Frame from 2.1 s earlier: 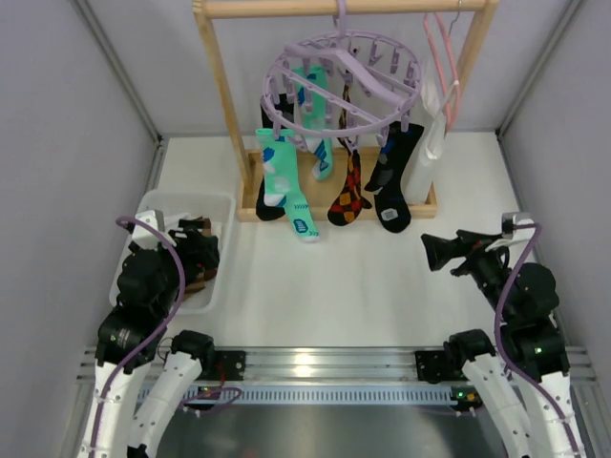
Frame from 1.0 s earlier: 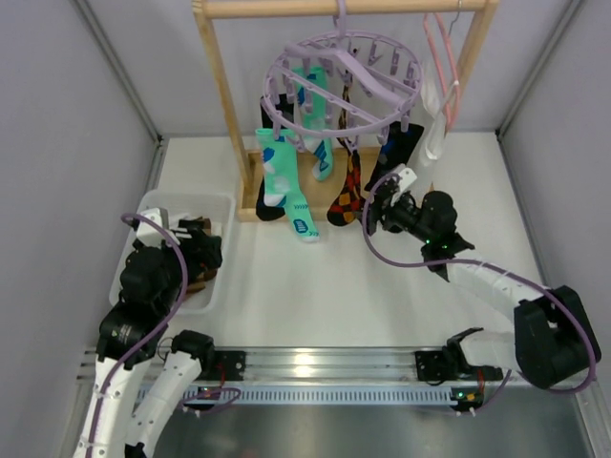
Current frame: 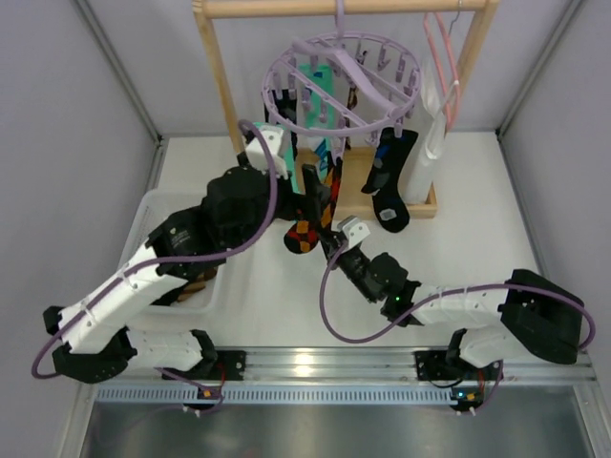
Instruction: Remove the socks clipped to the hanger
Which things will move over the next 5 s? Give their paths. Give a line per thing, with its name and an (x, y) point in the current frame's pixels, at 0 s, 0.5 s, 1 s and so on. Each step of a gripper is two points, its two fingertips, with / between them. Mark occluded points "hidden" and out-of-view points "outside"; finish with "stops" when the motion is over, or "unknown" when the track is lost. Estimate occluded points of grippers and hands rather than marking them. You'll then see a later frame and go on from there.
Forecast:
red and orange argyle sock: (316, 212) (310, 214) (306, 218) (306, 236) (303, 265) (267, 266) (178, 256) (188, 252) hidden (183, 244) (183, 244)
black sock with grey and blue patches: (281, 153) (281, 145) (287, 139) (292, 136) (287, 143) (273, 161) stops
brown argyle sock: (352, 110) (364, 104) (364, 103) (369, 101) (364, 105) (343, 111) (338, 107) (351, 109) (353, 108) (350, 107) (346, 110)
robot's left gripper: (286, 178)/(326, 186) (300, 141)/(346, 147) (308, 140)/(333, 143) (319, 137)/(328, 138) (306, 144)/(335, 149) (173, 161)/(221, 153) (118, 178)/(167, 161) (175, 188)/(221, 186) (235, 225)/(273, 236) (240, 231)/(276, 244) (238, 231)/(275, 244)
robot's right gripper: (315, 229)/(316, 228) (309, 228)/(310, 227) (304, 233)/(305, 233) (302, 236)/(303, 235) (325, 257)/(326, 257) (260, 251)/(261, 250) (176, 244)/(184, 227) (290, 233)/(309, 212) (387, 209)/(416, 200) (379, 205)/(401, 194) (375, 192)/(377, 190)

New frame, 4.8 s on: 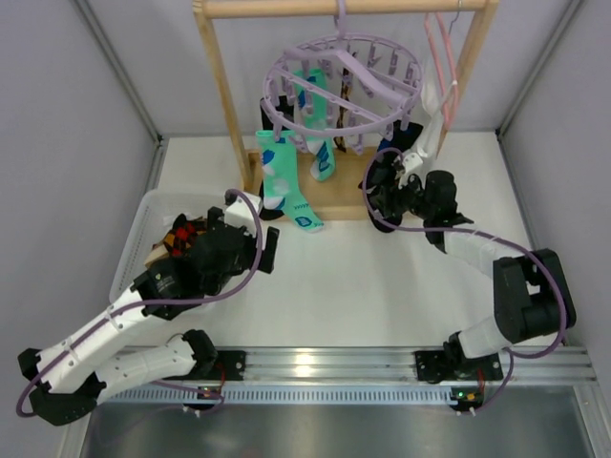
red and orange argyle sock: (183, 244) (182, 244) (179, 257) (179, 253) (179, 249) (179, 248) (179, 248) (179, 248) (179, 248) (182, 254) (181, 260)
black sock with grey and blue patches: (388, 177) (377, 181) (349, 192) (329, 183) (309, 174) (305, 172) (306, 173) (305, 230) (313, 272) (273, 256) (196, 230)
mint green sock: (284, 181) (284, 181) (284, 174) (281, 163) (278, 151) (277, 148) (277, 145) (278, 142) (280, 156) (280, 165) (280, 168)
black sock with grey and blue patches: (273, 160) (274, 160) (281, 155) (291, 142) (301, 129) (308, 122) (311, 117) (313, 113) (310, 124) (304, 127) (303, 131)
mint green sock: (317, 124) (320, 125) (327, 124) (335, 122) (344, 121) (348, 119) (350, 117) (352, 113) (358, 122) (346, 122) (345, 127)
brown argyle sock: (344, 111) (350, 110) (363, 110) (373, 114) (383, 118) (390, 125) (389, 130) (387, 127) (390, 120) (381, 113) (381, 115)
robot's left gripper: (238, 231)/(275, 244) (232, 225)/(270, 230) (263, 169)/(305, 172) (291, 138)/(340, 148) (304, 133)/(345, 143) (306, 133)/(333, 139) (304, 132)/(324, 136) (311, 134)/(320, 136) (299, 149)/(339, 161) (187, 181)/(234, 177) (136, 208)/(181, 196)
robot's right gripper: (372, 198)/(386, 188) (368, 206)/(369, 206) (330, 225)/(331, 224) (286, 225)/(287, 224) (277, 223)/(278, 223) (276, 225)/(277, 224) (274, 227)/(275, 227) (283, 240)/(283, 240) (315, 257)/(315, 256) (289, 255)/(289, 254) (180, 218)/(180, 217)

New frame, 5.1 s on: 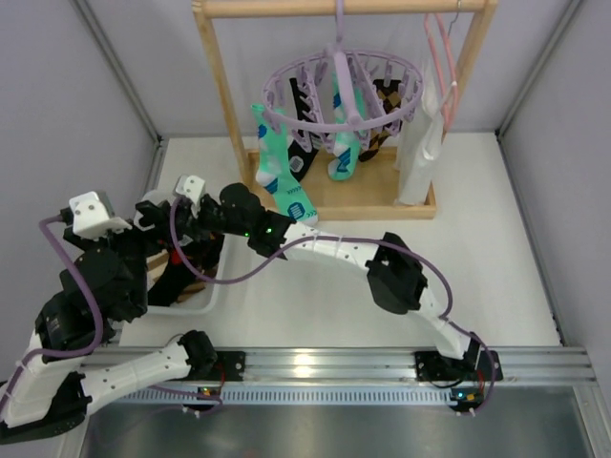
red and orange argyle sock: (180, 262) (180, 260) (181, 257) (183, 251) stops
black sock with grey and blue patches: (170, 221) (198, 238) (192, 259) (191, 269) stops
mint green sock: (280, 168) (280, 167) (280, 167) (280, 167) (282, 170) (284, 172) (284, 173) (283, 172) (299, 187) (335, 185) (363, 202)
black sock with grey and blue patches: (303, 132) (304, 131) (303, 131) (303, 132) (303, 132) (303, 132) (303, 132) (303, 132) (302, 137) (293, 152) (292, 156)
mint green sock: (347, 129) (348, 129) (348, 128) (346, 127) (346, 127) (347, 127) (347, 127) (347, 128) (343, 128) (323, 127) (322, 139)
purple round clip hanger: (343, 93) (345, 93) (343, 92) (344, 91) (345, 91) (344, 91) (344, 91) (342, 92) (351, 90) (357, 82) (354, 80)
brown argyle sock: (382, 117) (385, 118) (383, 117) (381, 114) (383, 115) (383, 115) (383, 116) (381, 118) (375, 117) (328, 103) (310, 105)
robot's left gripper: (122, 215)/(166, 200) (122, 220)/(165, 204) (121, 222)/(164, 206) (169, 223)/(208, 217) (265, 208)/(298, 206) (254, 189)/(282, 185) (261, 175)/(282, 173) (270, 177)/(270, 177) (307, 216)/(307, 216) (361, 233)/(361, 233) (382, 225)/(382, 225)
robot's right gripper: (171, 224)/(175, 213) (225, 234)/(240, 205) (198, 227)/(210, 206) (250, 226)/(271, 205) (346, 242)/(374, 222) (360, 269)/(380, 239) (351, 284)/(365, 251) (355, 279)/(370, 247) (374, 247)/(398, 224) (401, 203)/(434, 189) (389, 137)/(425, 132)

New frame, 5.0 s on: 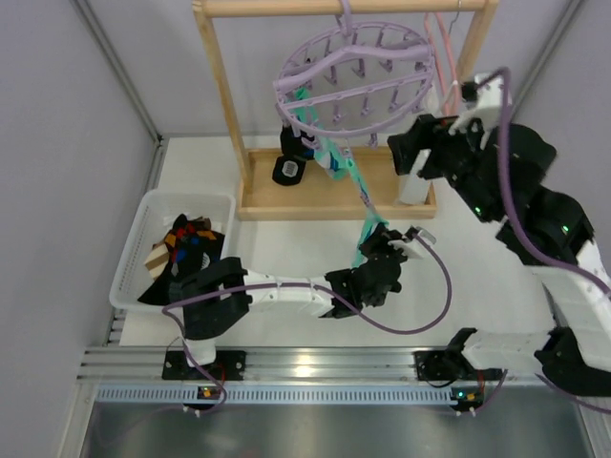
mint green sock: (364, 202) (370, 203) (374, 204) (374, 204) (373, 205) (378, 237) (313, 219) (266, 247) (193, 206) (204, 232) (197, 230)
brown argyle sock: (309, 105) (313, 107) (310, 107) (306, 107) (304, 107) (304, 107) (301, 114) (305, 114) (308, 112) stops
robot's left gripper: (382, 225)/(382, 225) (395, 222)/(395, 222) (397, 221)/(397, 221) (397, 221)/(397, 221) (397, 221)/(397, 221) (388, 227)/(388, 227) (323, 222)/(323, 222) (246, 202)/(246, 202) (170, 182)/(170, 182) (190, 237)/(197, 231) (198, 194)/(228, 177)
robot's right gripper: (389, 137)/(425, 132) (340, 159)/(369, 145) (342, 150)/(366, 137) (339, 148)/(357, 139) (345, 147)/(355, 143) (346, 141)/(354, 138) (358, 156)/(392, 146) (393, 185)/(436, 180) (392, 193)/(434, 189) (385, 209)/(424, 203) (394, 212)/(433, 206)

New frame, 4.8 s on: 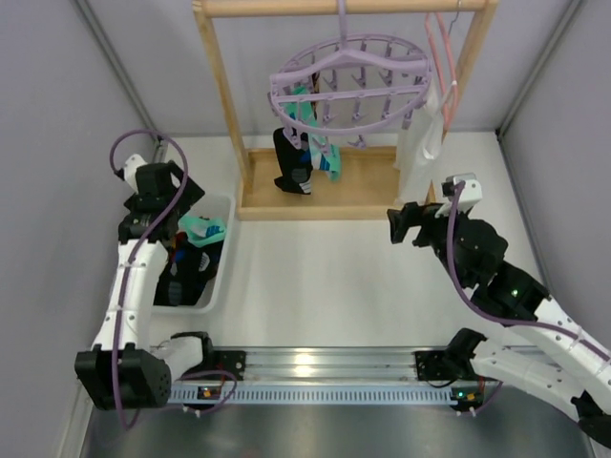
mint green sock: (200, 230) (189, 230) stops
black sock with grey and blue patches: (293, 163) (294, 163) (299, 166) (319, 174) (339, 181) (355, 188) (367, 193) (366, 193) (365, 201) (339, 253) (231, 223)
mint green sock: (315, 136) (315, 136) (315, 139) (317, 150) (318, 161) (318, 170) (317, 177) (315, 175) stops
brown argyle sock: (311, 112) (310, 112) (309, 115) (303, 131) (298, 147) (293, 153) (289, 140) (284, 148) (282, 145) (285, 147) (277, 152)
robot's left gripper: (168, 214)/(194, 190) (268, 194)/(295, 198) (276, 167)/(299, 176) (298, 163)/(298, 163) (339, 199)/(339, 199) (363, 214)/(363, 214) (369, 210)/(369, 210) (368, 210)/(368, 210) (369, 210)/(369, 210) (325, 223)/(325, 223) (219, 171)/(219, 171)
robot's right gripper: (390, 209)/(430, 203) (397, 228)/(433, 217) (384, 245)/(415, 225) (375, 253)/(403, 230) (406, 237)/(436, 222) (424, 159)/(466, 155) (353, 153)/(386, 140) (344, 159)/(369, 146) (345, 150)/(351, 146) (348, 154)/(371, 143) (370, 194)/(406, 179)

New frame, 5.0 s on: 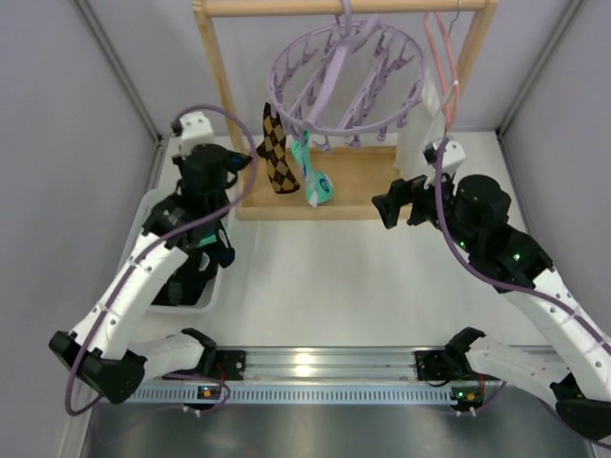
black sock with grey and blue patches: (221, 219) (199, 227) (172, 214) (173, 220) (185, 233) (182, 229) (178, 221) stops
mint green sock: (312, 172) (308, 173) (304, 172) (301, 171) (299, 169) (298, 168) (297, 167) (297, 166) (300, 164) (330, 174) (350, 179)
brown argyle sock: (276, 153) (281, 142) (283, 139) (284, 140) (288, 142) (291, 143) (291, 143) (293, 144) (290, 145) (286, 151) (284, 158)
robot's left gripper: (198, 165)/(198, 165) (159, 193)/(159, 193) (141, 177)/(141, 177) (155, 184)/(155, 184) (185, 231)/(185, 231) (175, 230)/(191, 217) (232, 189)/(263, 183) (266, 174)/(293, 179) (292, 159)/(292, 159) (328, 180)/(328, 180) (369, 193)/(369, 193)
robot's right gripper: (374, 197)/(410, 182) (375, 215)/(410, 200) (374, 225)/(407, 209) (374, 229)/(405, 211) (367, 238)/(396, 220) (366, 240)/(394, 223) (373, 237)/(403, 220) (382, 248)/(408, 224) (374, 250)/(399, 226) (396, 226)/(424, 206) (403, 162)/(440, 149)

